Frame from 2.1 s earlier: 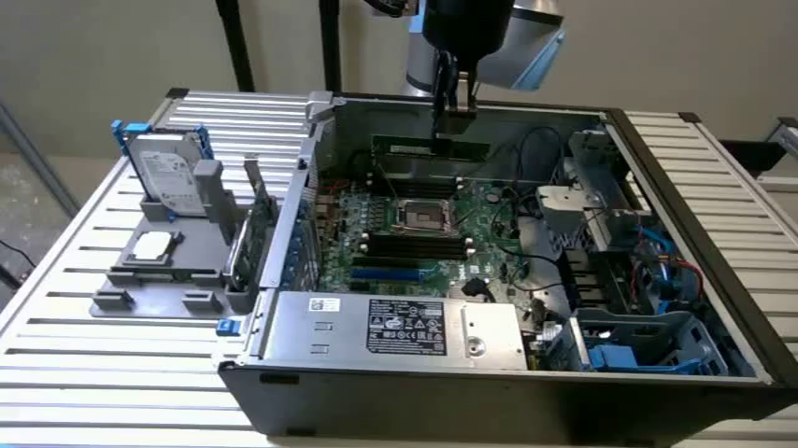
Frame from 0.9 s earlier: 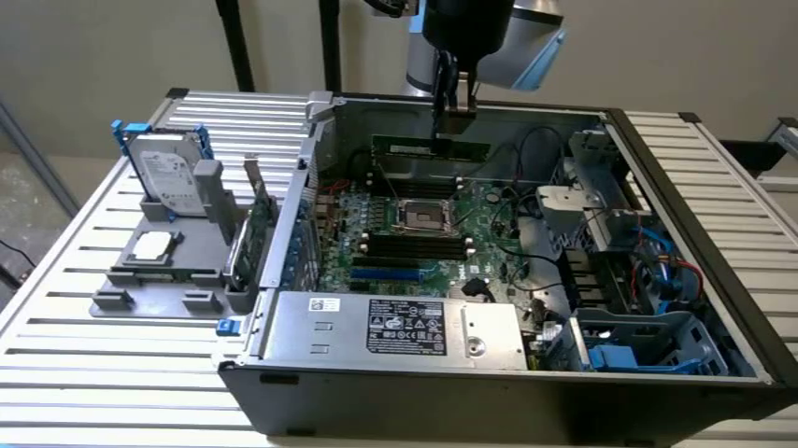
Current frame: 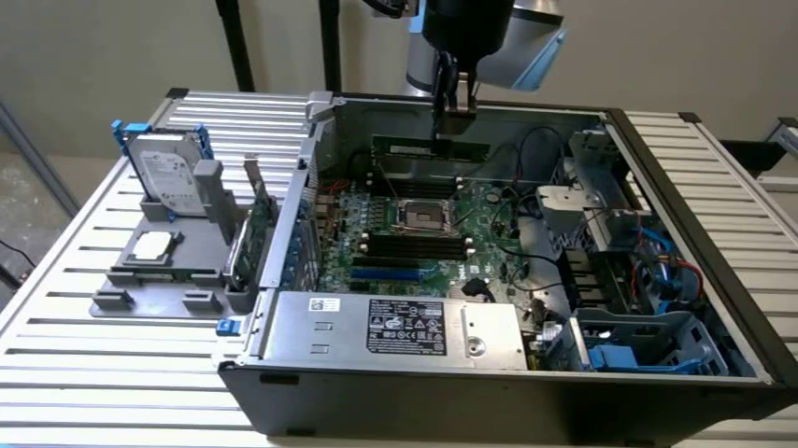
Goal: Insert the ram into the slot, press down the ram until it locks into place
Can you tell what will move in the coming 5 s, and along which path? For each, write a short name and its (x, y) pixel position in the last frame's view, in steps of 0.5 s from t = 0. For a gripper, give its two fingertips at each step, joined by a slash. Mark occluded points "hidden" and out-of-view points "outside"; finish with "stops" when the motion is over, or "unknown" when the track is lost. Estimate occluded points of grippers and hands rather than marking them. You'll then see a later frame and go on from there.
green RAM stick: (430, 149) (429, 156) (429, 162) (428, 167) (427, 173) (426, 179) (425, 185) (425, 192) (424, 198) (423, 204) (423, 210)
gripper: (438, 150)/(438, 152) (437, 156)/(437, 158) (436, 163)/(436, 165) (435, 169)/(435, 171) (434, 175)/(434, 177) (433, 181)/(434, 183) (432, 187)/(433, 189) (431, 192)/(432, 194) (431, 199)/(431, 201) (430, 206)/(430, 208) (429, 213)/(430, 215)

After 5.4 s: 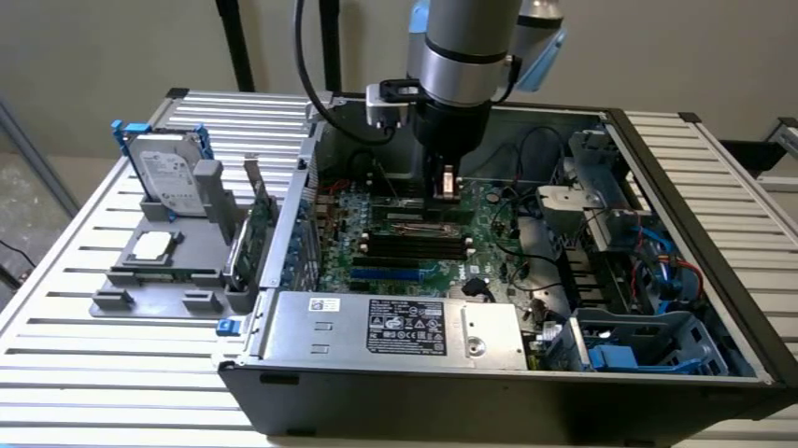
green RAM stick: (423, 215) (422, 220) (421, 224) (421, 227) (420, 229) (419, 231) (418, 234) (418, 236) stops
gripper: (429, 217)/(429, 219) (428, 222)/(428, 224) (428, 224)/(428, 226) (427, 226)/(427, 228) (425, 229)/(425, 231) (425, 231)/(425, 233) (425, 234)/(425, 236) stops

